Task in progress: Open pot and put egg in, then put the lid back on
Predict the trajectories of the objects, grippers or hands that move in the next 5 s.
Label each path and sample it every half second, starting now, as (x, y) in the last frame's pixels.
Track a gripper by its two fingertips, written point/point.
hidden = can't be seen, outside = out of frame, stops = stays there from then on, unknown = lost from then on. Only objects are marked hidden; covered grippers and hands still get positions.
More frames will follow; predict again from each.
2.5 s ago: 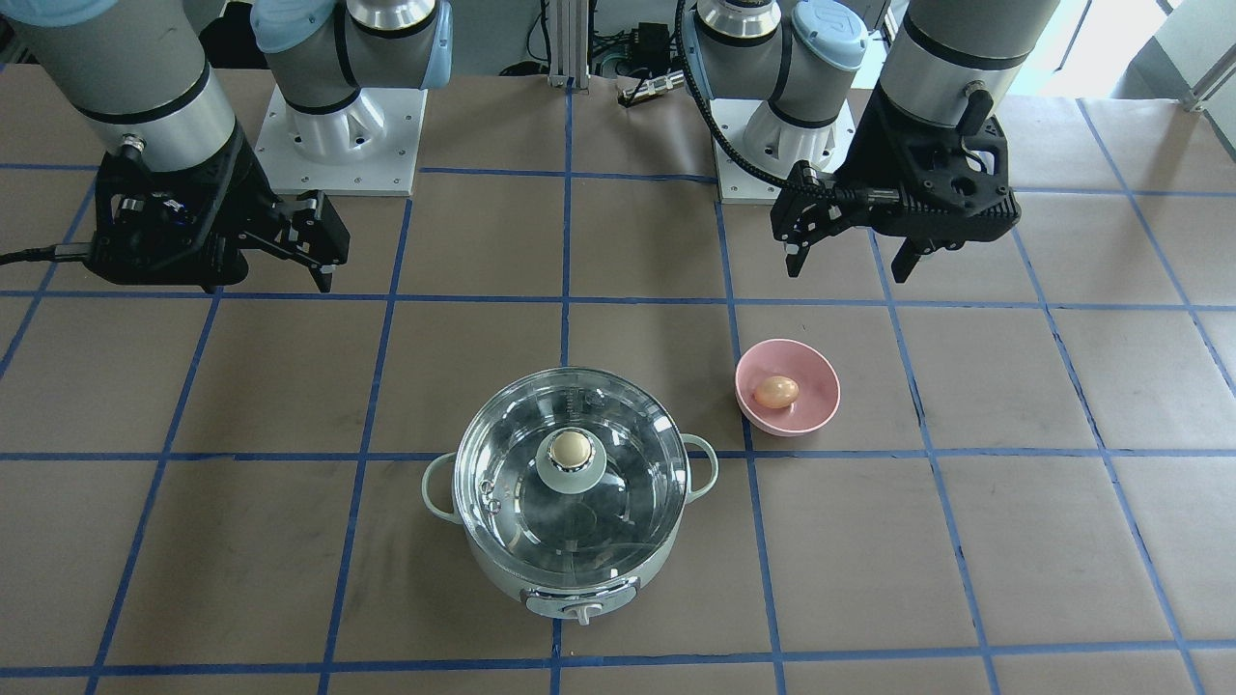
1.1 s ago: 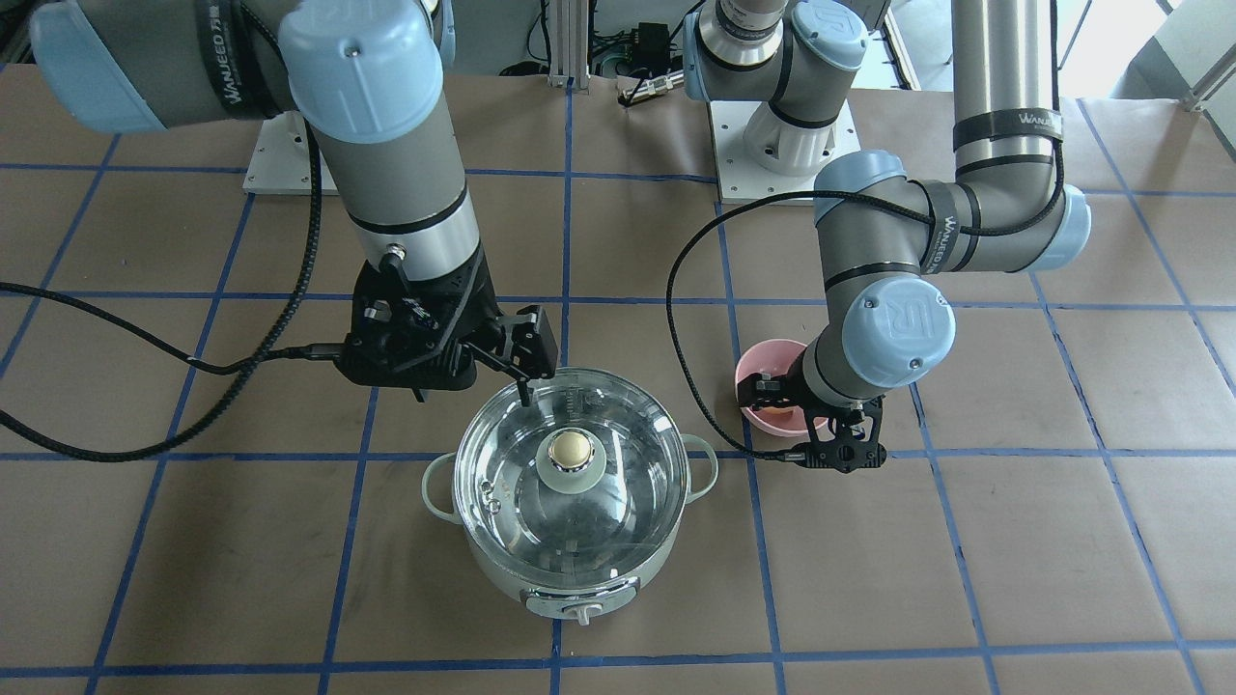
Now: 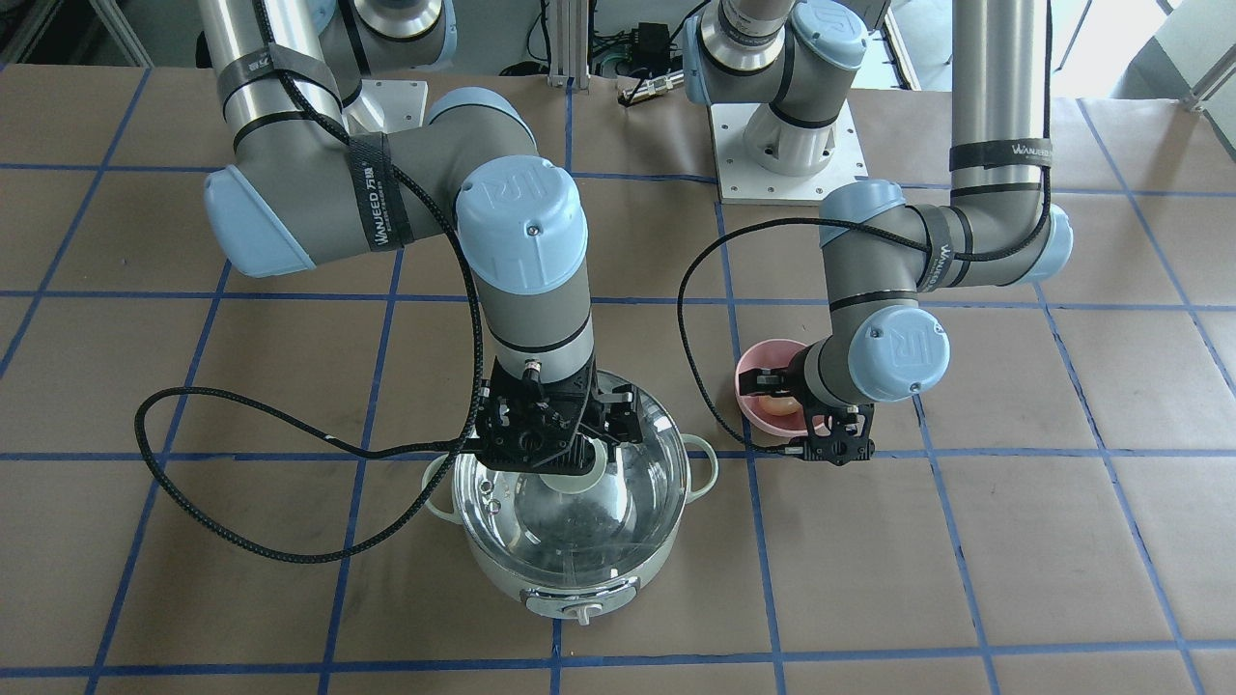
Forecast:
glass pot lid with knob: (572, 471) (572, 471) (572, 471) (568, 468) (532, 450) (406, 392) (279, 333) (210, 298) (196, 287) (200, 284) (209, 285)
brown egg: (776, 392) (776, 392) (776, 392) (776, 392) (768, 394) (732, 402) (697, 411) (652, 431) (595, 463) (583, 474) (585, 478)
robot's left gripper: (817, 387)/(756, 388) (813, 391)/(754, 392) (810, 392)/(754, 393) (802, 392)/(751, 393) (798, 391)/(755, 392) (821, 379)/(773, 380) (778, 384)/(724, 385) (655, 433)/(601, 436) (613, 465)/(563, 470) (609, 470)/(557, 475) (630, 426)/(552, 431)
robot's right gripper: (607, 458)/(522, 452) (606, 468)/(531, 464) (602, 470)/(535, 466) (593, 469)/(547, 467) (580, 444)/(532, 445) (484, 381)/(430, 386) (310, 312)/(252, 313) (220, 278)/(159, 276) (216, 270)/(155, 268) stops

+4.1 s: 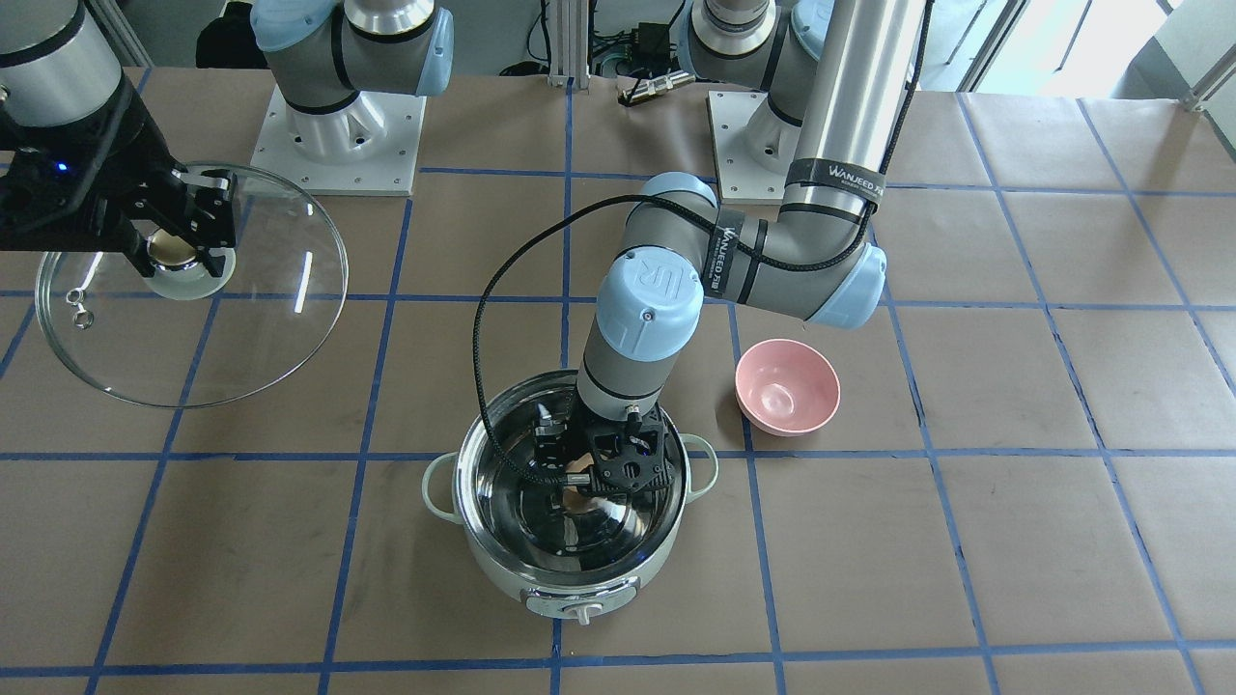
glass pot lid with knob: (193, 284) (202, 284) (211, 285) (254, 298) (395, 347) (537, 396) (550, 415) (563, 434) (575, 454) stops
robot's left gripper: (611, 468)/(561, 474) (615, 466)/(551, 472) (636, 400)/(556, 404) (662, 277)/(578, 279) (711, 229)/(623, 226) (833, 248)/(743, 241) (874, 252)/(784, 245) stops
robot's right gripper: (217, 269)/(156, 268) (219, 267)/(159, 266) (219, 264)/(158, 262) (286, 294)/(229, 296) (448, 352)/(395, 360) (560, 377)/(513, 389) (594, 406)/(548, 419) (598, 423)/(553, 437) (600, 431)/(556, 445) (599, 444)/(556, 459) (603, 449)/(558, 464)

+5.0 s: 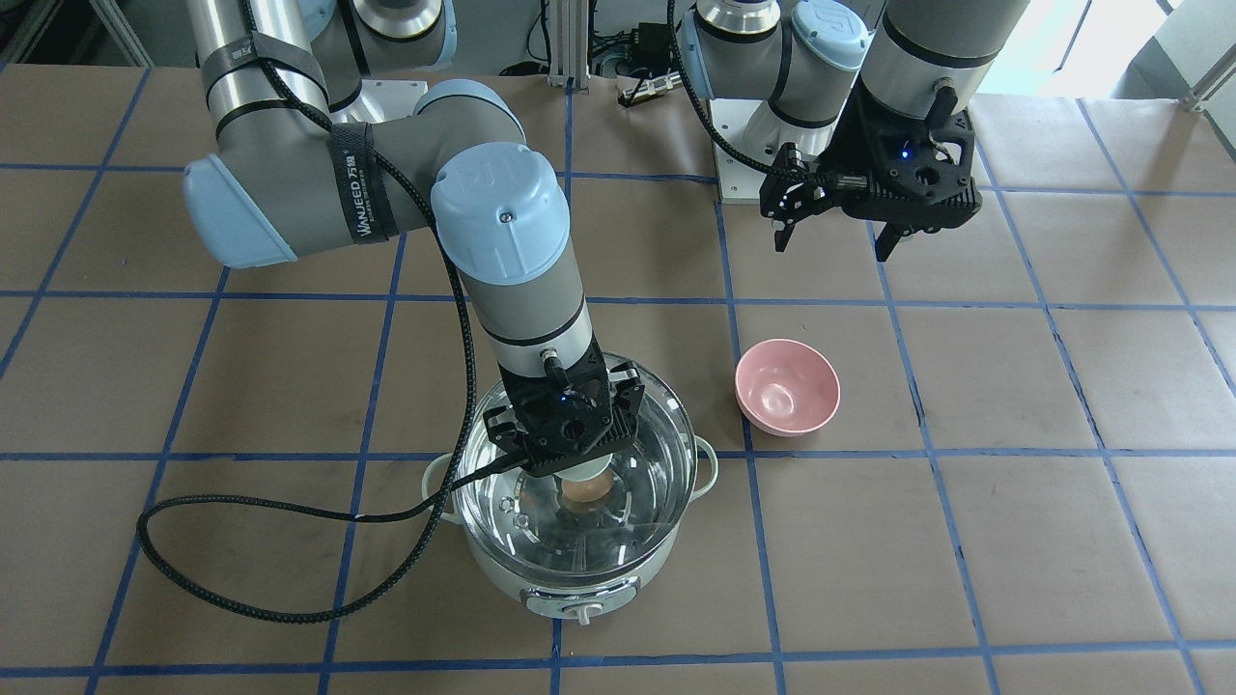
robot's right gripper: (603, 449)/(558, 464) (603, 451)/(558, 466) (602, 451)/(557, 467) (600, 453)/(556, 468) (599, 455)/(554, 471) (598, 457)/(554, 473) (595, 459)/(551, 475) (607, 455)/(540, 478) (590, 441)/(500, 464) (420, 375)/(319, 381) (347, 313)/(243, 309)

